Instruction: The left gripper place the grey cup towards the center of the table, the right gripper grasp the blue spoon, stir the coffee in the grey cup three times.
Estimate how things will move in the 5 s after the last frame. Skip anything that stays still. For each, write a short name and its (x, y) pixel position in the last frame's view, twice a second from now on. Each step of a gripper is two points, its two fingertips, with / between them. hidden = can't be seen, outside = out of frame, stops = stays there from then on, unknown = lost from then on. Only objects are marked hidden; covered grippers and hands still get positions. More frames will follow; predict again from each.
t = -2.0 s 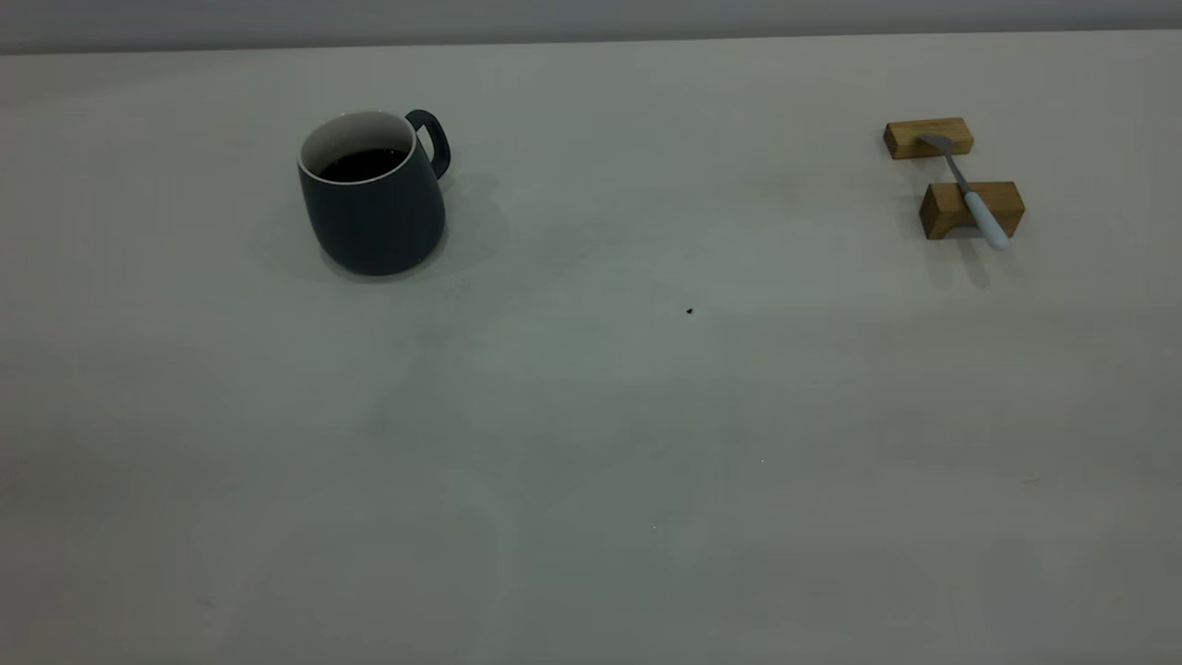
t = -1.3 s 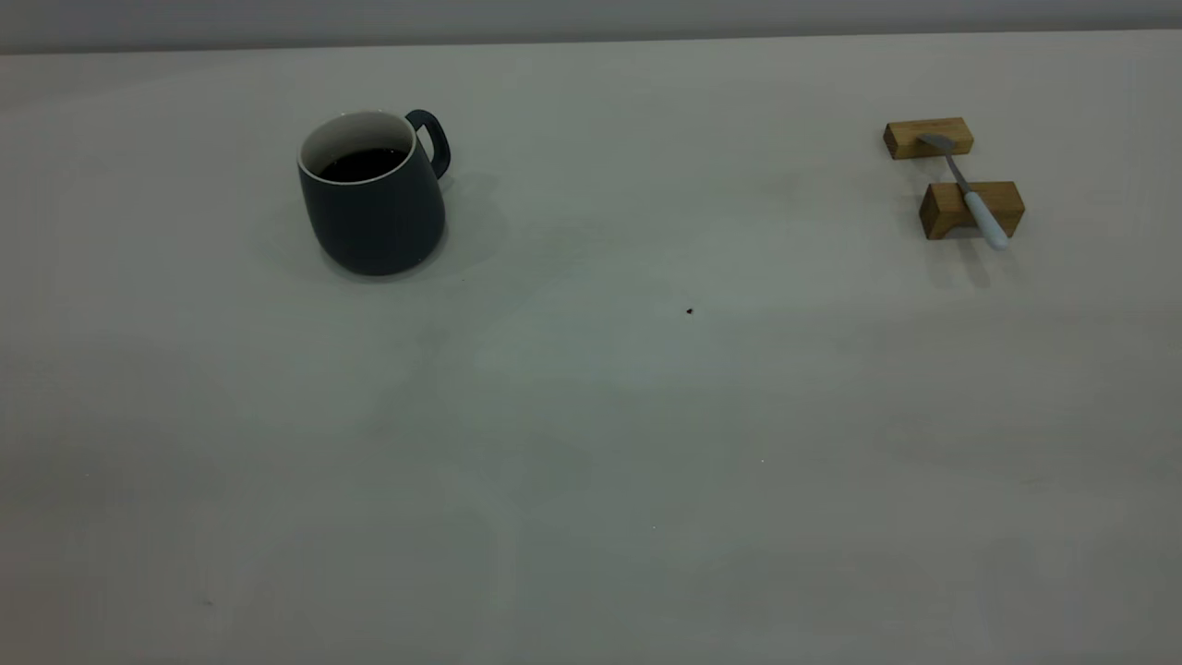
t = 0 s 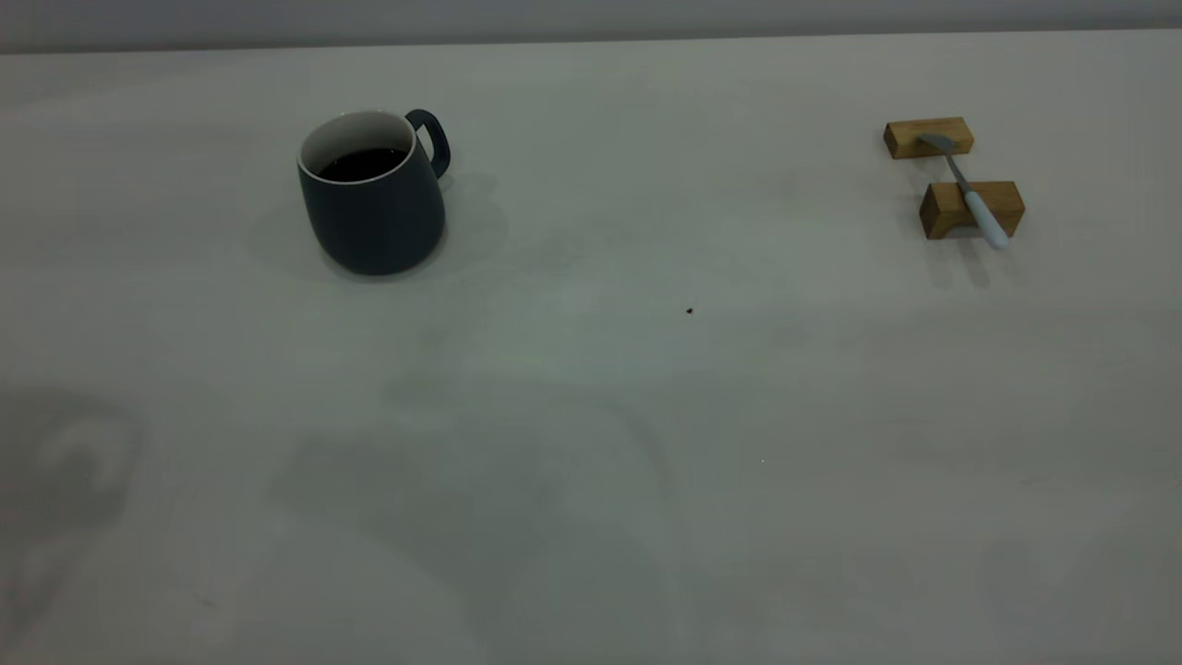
dark grey cup: (373, 192) (373, 192) (373, 192) (374, 192) (430, 199) (544, 206) (656, 207) stops
robot's left gripper: outside outside/(13, 94) (139, 132)/(146, 188) (259, 150)/(245, 208) (354, 159)/(339, 218) (502, 143)/(495, 207) (593, 163)/(587, 229) (471, 130)/(472, 184) outside outside outside

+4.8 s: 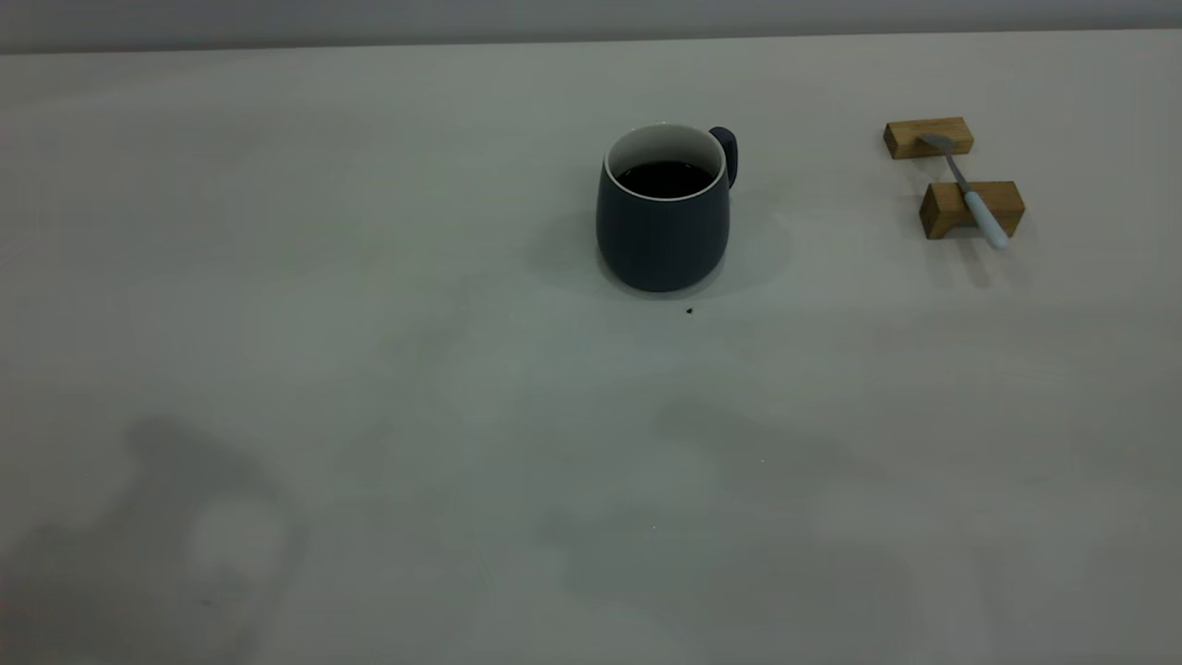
robot's right gripper: outside outside outside outside outside outside outside outside (1034, 118)/(1123, 116) (942, 181)/(1016, 178) (945, 225)/(1015, 216)

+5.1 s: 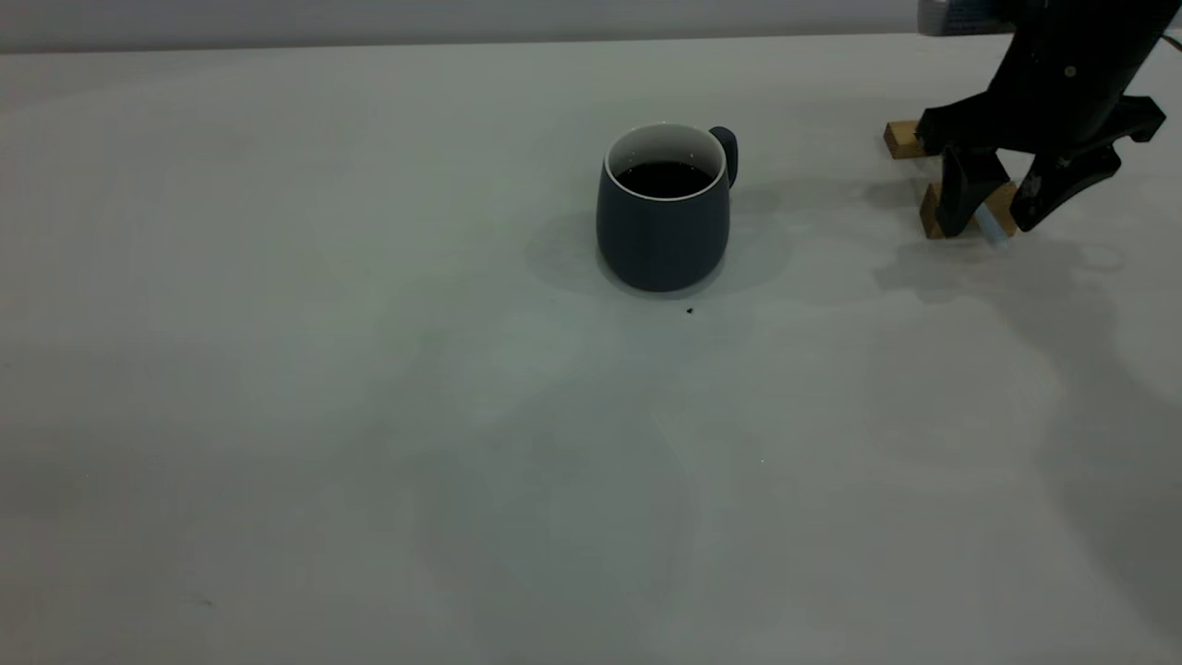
blue-handled spoon: (968, 190) (968, 190) (968, 190) (975, 194) (886, 143) (793, 90) (700, 37) (688, 105) (667, 153) (629, 148) (677, 156)
robot's right gripper: (946, 227)/(1017, 219) (950, 246)/(1019, 240) (947, 247)/(1012, 241) (976, 246)/(990, 245) (854, 128)/(868, 132) (671, 17)/(679, 36) outside (653, 41)/(653, 51) (630, 120)/(629, 130) (597, 98)/(594, 107) (670, 119)/(671, 130)

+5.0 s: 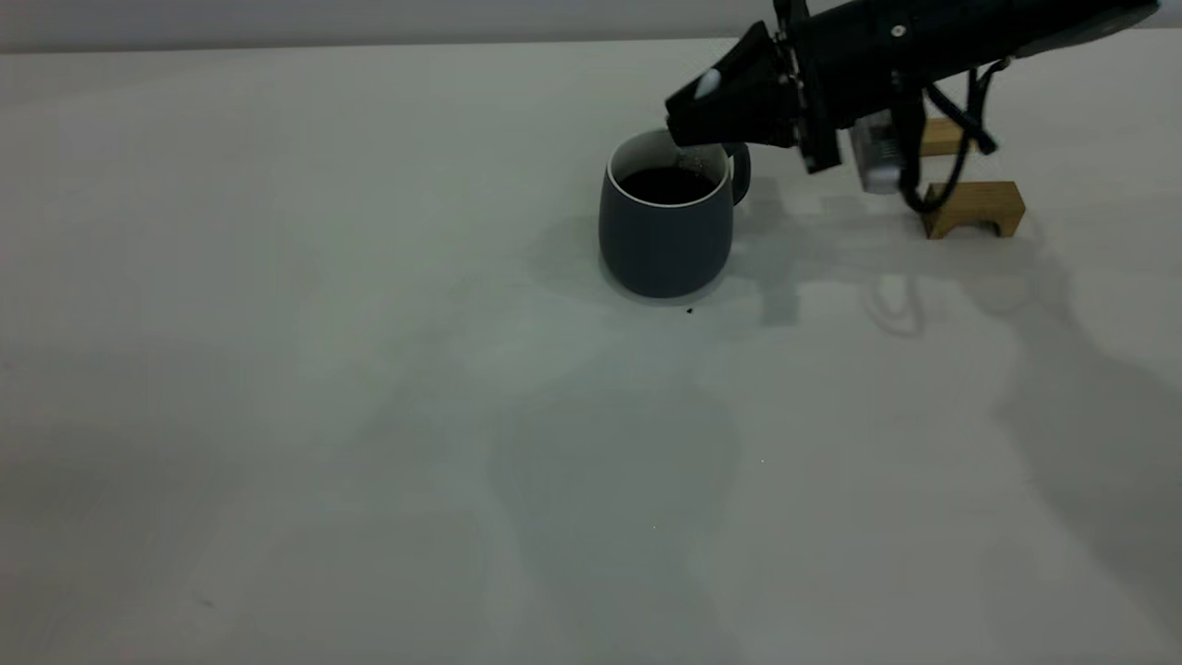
blue-handled spoon: (682, 157) (662, 158) (635, 127) (638, 137) (641, 148) (679, 129) (714, 158) (716, 171) (697, 185) (667, 198) (670, 198)
robot's right gripper: (675, 122)/(676, 133) (649, 111)/(650, 122) (648, 66)/(645, 76) (700, 116)/(702, 128) (629, 99)/(630, 111) (660, 67)/(657, 77) (703, 127)/(706, 139) (707, 136)/(713, 156) (782, 141)/(843, 206) outside outside

